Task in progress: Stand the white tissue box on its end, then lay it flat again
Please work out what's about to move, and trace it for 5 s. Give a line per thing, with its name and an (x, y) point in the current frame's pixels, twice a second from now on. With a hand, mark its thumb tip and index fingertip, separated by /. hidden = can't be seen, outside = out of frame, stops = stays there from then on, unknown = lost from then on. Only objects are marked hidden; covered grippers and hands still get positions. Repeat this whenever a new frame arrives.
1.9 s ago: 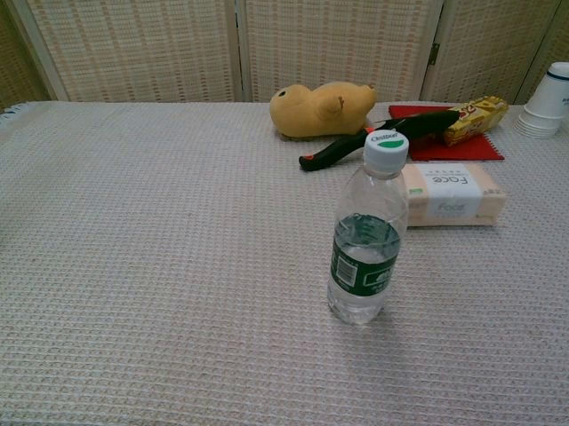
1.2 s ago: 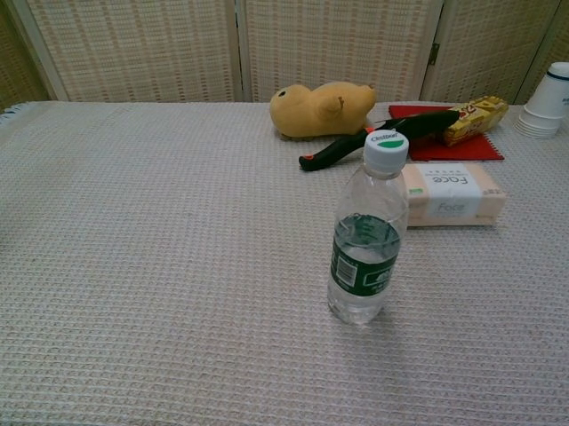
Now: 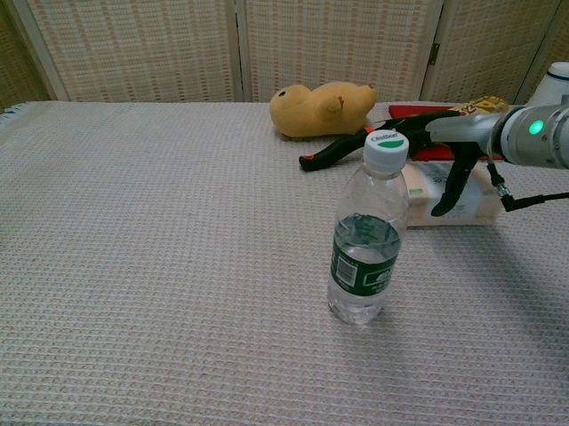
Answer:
white and peach tissue pack: (451, 193) (451, 195) (450, 189) (419, 158) (422, 140) (418, 158) (422, 174) (430, 176) (428, 175) (437, 173) (440, 175)
black and silver robot hand: (433, 214)/(389, 146) (424, 221)/(389, 155) (416, 211)/(386, 148) (405, 157)/(393, 111) (420, 126)/(418, 88) (418, 143)/(416, 108) (419, 161)/(419, 124) (429, 171)/(430, 130) (426, 176)/(426, 129) (441, 172)/(429, 120) (445, 166)/(423, 88)

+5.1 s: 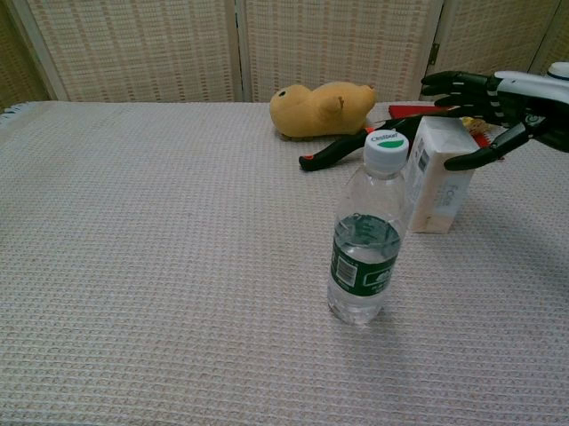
white and peach tissue pack: (441, 175) (441, 175) (441, 175) (441, 175) (441, 175) (441, 175) (444, 169) (426, 151) (408, 133) (393, 147) (384, 166)
black and silver robot hand: (445, 165)/(421, 82) (473, 118)/(441, 27) (463, 146)/(420, 75) (462, 163)/(421, 99) (457, 167)/(420, 106) (455, 169)/(424, 120) (453, 160)/(430, 114) (439, 140)/(422, 94) (434, 127)/(423, 86) (422, 146)/(415, 105) (416, 170)/(407, 126)

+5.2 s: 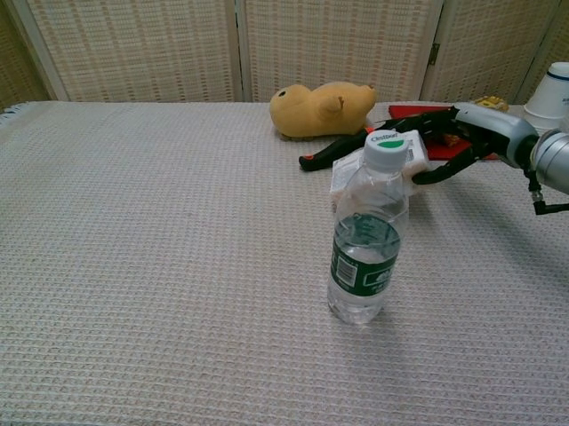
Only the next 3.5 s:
white and peach tissue pack: (380, 173) (402, 191) (407, 191) (413, 190) (418, 192) stops
black and silver robot hand: (413, 179)/(405, 135) (437, 205)/(421, 161) (441, 205)/(421, 159) (446, 206)/(424, 158) (451, 210)/(424, 154) (462, 207)/(430, 142) outside outside

